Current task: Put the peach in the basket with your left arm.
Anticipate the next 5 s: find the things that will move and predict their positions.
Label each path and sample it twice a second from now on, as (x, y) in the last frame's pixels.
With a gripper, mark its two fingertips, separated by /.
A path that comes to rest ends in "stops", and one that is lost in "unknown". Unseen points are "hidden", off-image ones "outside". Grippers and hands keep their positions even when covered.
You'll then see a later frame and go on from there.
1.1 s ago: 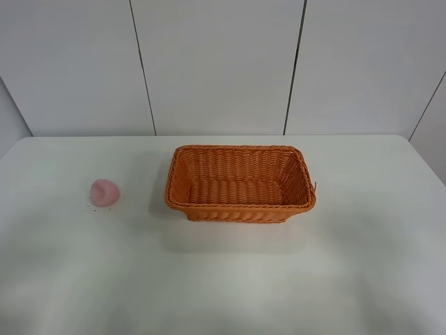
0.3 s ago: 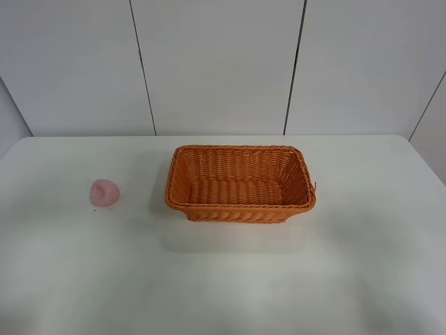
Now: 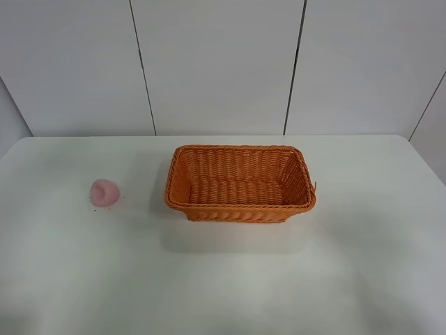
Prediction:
pink peach: (105, 193) (105, 193) (105, 193) (104, 192) (102, 192) (91, 153) (149, 149) (214, 161) (226, 183) (224, 188) (224, 188)
black robot gripper: outside (39, 149)/(81, 151) (82, 173)/(115, 174) (90, 184)/(118, 186) (93, 185)/(109, 189) (85, 146)/(98, 151) (144, 142)/(157, 148) (211, 154)/(222, 161) (219, 174)/(237, 187) (202, 157)/(233, 172) (156, 133)/(189, 142)

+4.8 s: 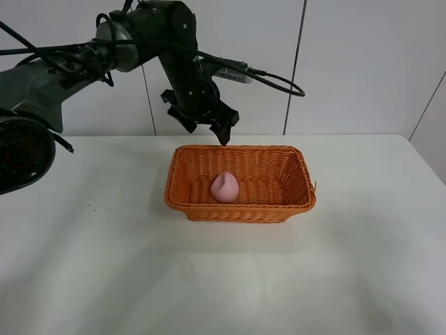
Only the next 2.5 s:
black robot gripper: (191, 133)/(224, 146) (119, 134)/(151, 138) (72, 137)/(107, 137) outside outside outside

